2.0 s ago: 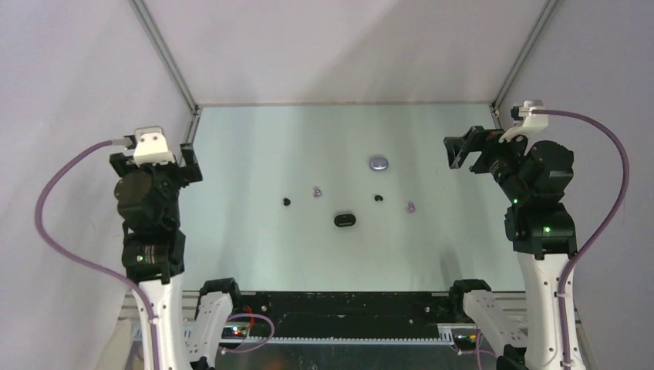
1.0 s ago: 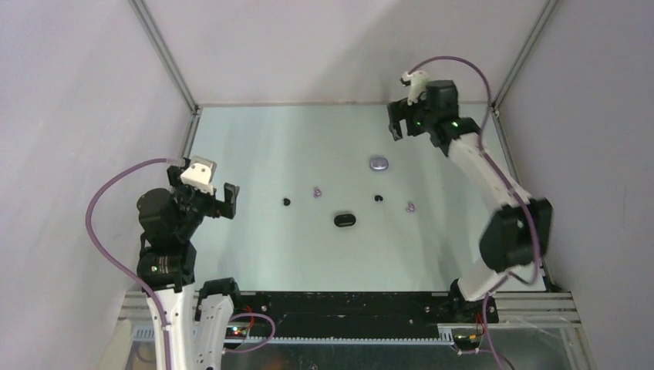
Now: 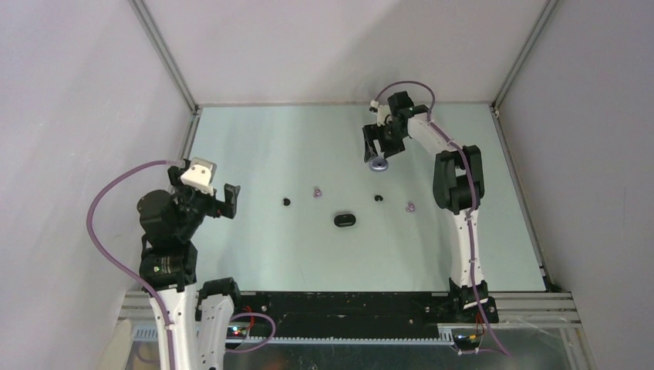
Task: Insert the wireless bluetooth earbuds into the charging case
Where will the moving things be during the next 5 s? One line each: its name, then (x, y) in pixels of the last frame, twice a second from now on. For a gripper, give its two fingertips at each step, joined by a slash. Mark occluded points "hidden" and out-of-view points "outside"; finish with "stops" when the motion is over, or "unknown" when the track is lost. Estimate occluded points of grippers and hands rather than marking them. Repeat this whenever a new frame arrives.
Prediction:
purple charging case: (379, 164) (376, 168) (371, 170) (367, 170) stops
robot's right gripper: (366, 160)/(384, 157) (365, 164)/(382, 162) (362, 175)/(377, 172) (376, 164)/(388, 165) (370, 168)/(379, 169) (371, 168)/(379, 169) (368, 169)/(377, 170) (366, 169)/(375, 170) (376, 165)/(385, 167) (372, 167)/(380, 169) (369, 168)/(377, 170)

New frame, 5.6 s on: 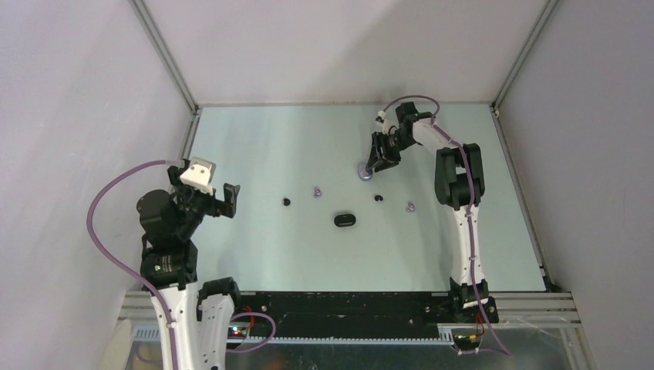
robot's right gripper: (367, 170)/(375, 171) (364, 170)/(372, 172) (361, 171)/(367, 172) (358, 170)/(362, 170) (361, 166)/(372, 167) (357, 175)/(367, 178) (354, 176)/(363, 180) (353, 169)/(362, 173) (354, 169)/(364, 173) (353, 174)/(363, 178) (349, 165)/(359, 170)

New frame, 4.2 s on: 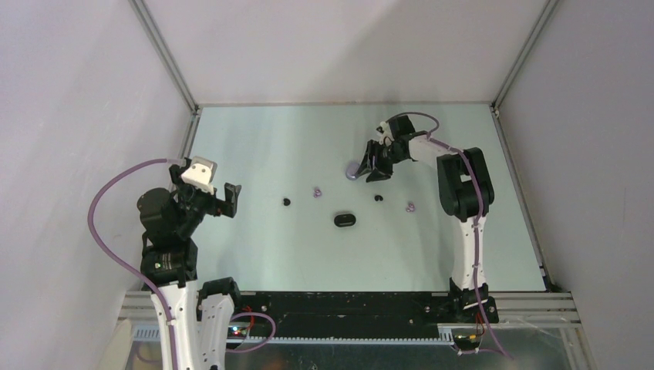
purple charging case: (353, 170) (352, 169) (352, 169) (349, 169) (345, 170) (341, 168) (342, 164) (342, 161) (339, 168) (335, 177) (332, 183)
robot's left gripper: (207, 172)/(239, 184) (207, 172)/(239, 184) (208, 173)/(240, 185) (208, 173)/(240, 185) (208, 173)/(240, 185) (208, 173)/(240, 184) (214, 162)/(244, 172) (273, 137)/(293, 150) (316, 157)/(323, 171) (329, 182)/(331, 200) (332, 188)/(331, 206)
robot's right gripper: (356, 176)/(366, 180) (350, 169)/(360, 174) (349, 165)/(359, 170) (347, 167)/(356, 171) (344, 169)/(350, 171) (340, 172)/(343, 172) (336, 170)/(339, 170) (344, 156)/(346, 155) (346, 166)/(348, 164) (341, 176)/(342, 173) (338, 182)/(339, 180)

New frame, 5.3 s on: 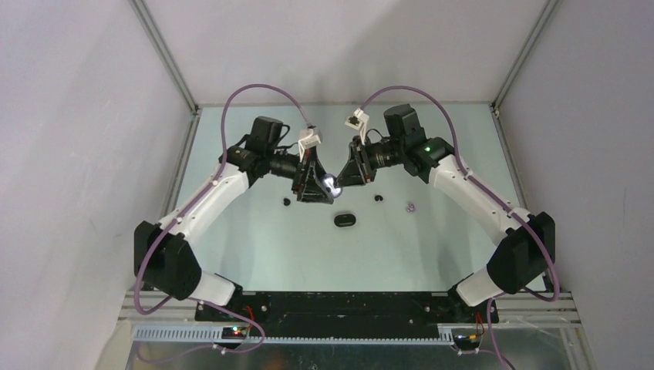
purple charging case: (331, 185) (330, 182) (332, 179) (331, 182) (332, 185) (332, 187) (333, 187) (319, 191) (309, 192) (308, 185) (311, 180)
robot's left gripper: (334, 186)/(334, 201) (336, 183)/(336, 196) (334, 187)/(335, 200) (334, 190)/(335, 196) (335, 192)/(335, 198) (334, 195)/(334, 201) (333, 197)/(333, 203) (325, 198)/(325, 205) (307, 203)/(307, 213) (311, 190)/(313, 199) (316, 183)/(318, 191)
robot's right gripper: (335, 184)/(336, 181) (334, 181)/(335, 178) (337, 176)/(339, 174) (335, 180)/(337, 177) (333, 183)/(338, 174) (335, 184)/(339, 174) (342, 178)/(348, 167) (371, 163)/(379, 153) (404, 177)/(415, 173) (418, 194)/(427, 196) (421, 202)/(427, 203)

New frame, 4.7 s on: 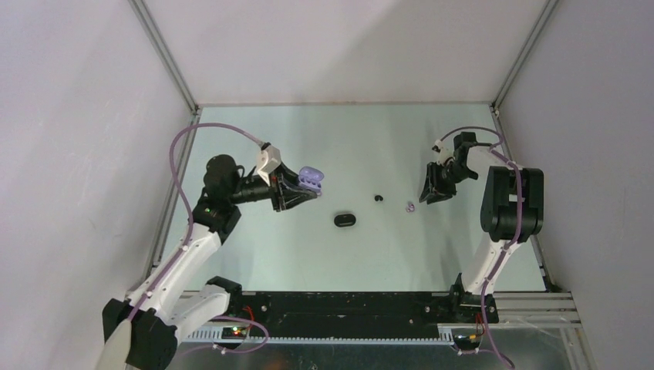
purple charging case: (311, 180) (311, 179) (311, 179) (312, 178) (312, 178) (312, 178) (312, 179) (313, 180) (318, 190) (321, 210) (320, 219)
purple earbud: (411, 207) (409, 207) (407, 206) (406, 205) (403, 204) (400, 204) (394, 203) (388, 193) (376, 177) (341, 193) (322, 212)
robot's left gripper: (315, 186)/(317, 194) (316, 183)/(318, 191) (316, 184)/(318, 192) (316, 184)/(318, 192) (315, 184)/(317, 192) (315, 184)/(317, 192) (315, 185)/(317, 193) (315, 185)/(317, 193) (322, 198)/(323, 206) (323, 220)/(322, 228) (322, 226)/(320, 234)
robot's right gripper: (420, 200)/(427, 202) (419, 205)/(424, 206) (411, 207)/(416, 208) (408, 206)/(412, 207) (406, 204)/(410, 205) (403, 203)/(407, 204) (396, 203)/(398, 204) (391, 202)/(391, 202) (382, 171)/(382, 171) (342, 199)/(342, 199) (325, 211)/(325, 211)

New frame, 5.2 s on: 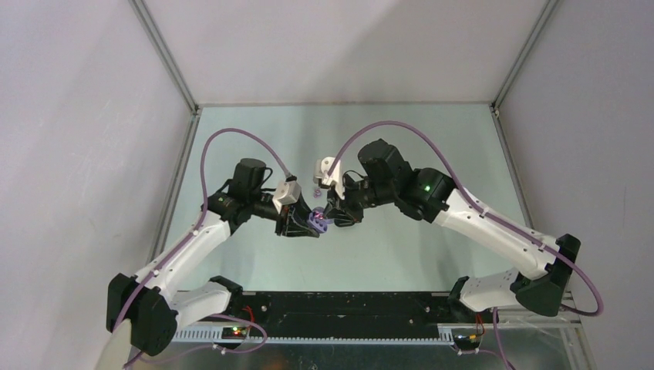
purple charging case: (320, 220) (320, 220) (320, 221) (320, 222) (320, 222) (320, 222) (312, 212) (302, 199) stops
purple earbud: (319, 217) (316, 217) (315, 217) (314, 218) (314, 219) (314, 220) (306, 212) (296, 201) stops
robot's left gripper: (322, 226)/(320, 234) (322, 226)/(320, 235) (322, 226)/(320, 235) (322, 227)/(320, 236) (322, 227)/(320, 236) (322, 227)/(320, 236) (315, 216)/(313, 225) (303, 204)/(303, 213) stops
robot's right gripper: (323, 214)/(323, 214) (320, 218)/(320, 218) (319, 220)/(319, 218) (317, 223)/(318, 213) (318, 212)/(318, 212) (316, 216)/(316, 216) (335, 176)/(336, 173) (333, 167)/(336, 165) (321, 182)/(326, 181) (312, 185)/(317, 184) (308, 193)/(312, 191)

